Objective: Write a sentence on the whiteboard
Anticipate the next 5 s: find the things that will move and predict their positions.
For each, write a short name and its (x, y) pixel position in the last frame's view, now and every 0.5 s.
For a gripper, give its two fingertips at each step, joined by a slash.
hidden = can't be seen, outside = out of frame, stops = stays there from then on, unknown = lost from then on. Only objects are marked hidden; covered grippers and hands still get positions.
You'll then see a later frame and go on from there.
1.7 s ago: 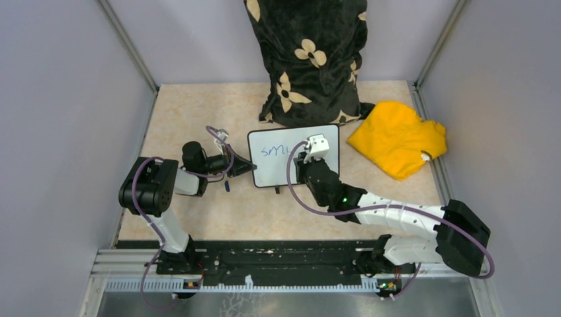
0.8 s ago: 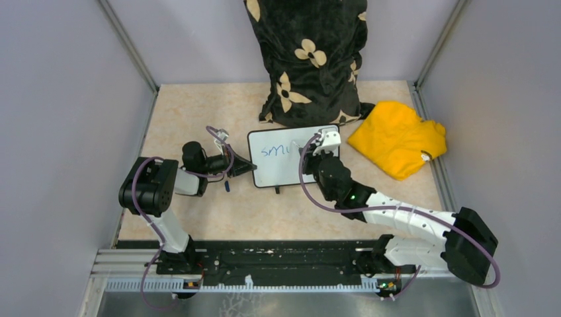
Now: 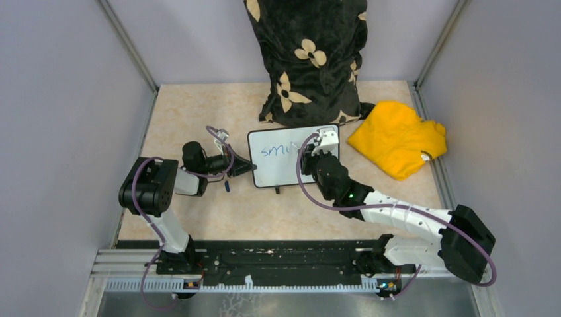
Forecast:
marker pen: (303, 151) (304, 156) (305, 161) (308, 161) (308, 160) (309, 158) (309, 156) (308, 155) (307, 157) (309, 158) (313, 158)
robot's right gripper: (300, 149)/(303, 149) (300, 153)/(303, 153) (302, 158)/(305, 157) (304, 157)/(307, 156) (304, 156)/(307, 155) (306, 154)/(309, 154) (307, 154)/(309, 153) (305, 151)/(308, 150) (303, 153)/(306, 152) (307, 157)/(309, 157) (312, 155)/(314, 155)

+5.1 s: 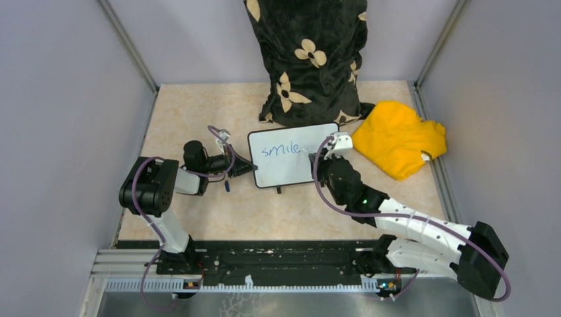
marker pen: (315, 158) (301, 153) (298, 152) (297, 151) (299, 151) (309, 159) (316, 165) (316, 164) (315, 163) (308, 168) (297, 177)
robot's right gripper: (311, 154)/(314, 154) (297, 150)/(300, 149) (294, 148)/(296, 148) (293, 148)/(296, 148) (293, 148)/(296, 148) (307, 152)/(310, 151) (314, 161)/(317, 160) (314, 159)/(316, 159) (313, 159)/(316, 159) (311, 162)/(313, 161) (296, 169)/(298, 168)

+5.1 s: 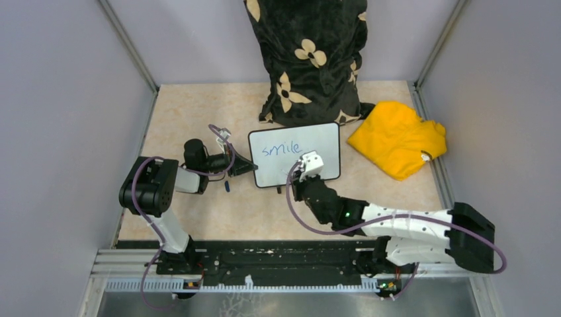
marker pen: (295, 180) (285, 180) (276, 180) (269, 180) stops
robot's right gripper: (290, 175)/(293, 174) (272, 176)/(275, 174) (271, 177)/(274, 175) (272, 178)/(275, 177) (270, 177)/(273, 176) (270, 178)/(272, 177) (269, 181)/(271, 180) (274, 182)/(276, 181) (273, 184)/(276, 183) (270, 185)/(272, 184) (268, 183)/(270, 182)

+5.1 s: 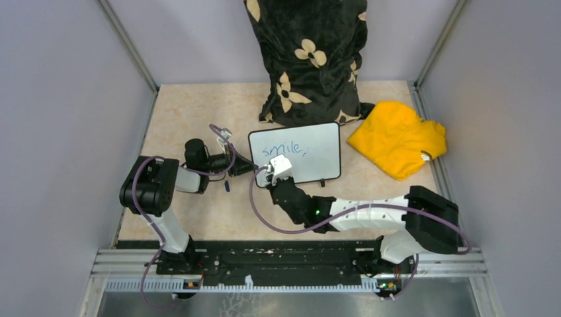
marker pen: (269, 181) (273, 176) (276, 175) (276, 177) (278, 180) (281, 182) (281, 180) (277, 179) (278, 179) (279, 178) (284, 176)
robot's right gripper: (270, 180)/(272, 178) (274, 171)/(277, 170) (276, 171)/(278, 170) (279, 175)/(281, 174) (280, 180)/(283, 179) (285, 183)/(287, 182) (281, 180)/(284, 178) (278, 178)/(281, 177) (279, 178)/(282, 176) (281, 177)/(283, 176) (283, 175)/(286, 174)

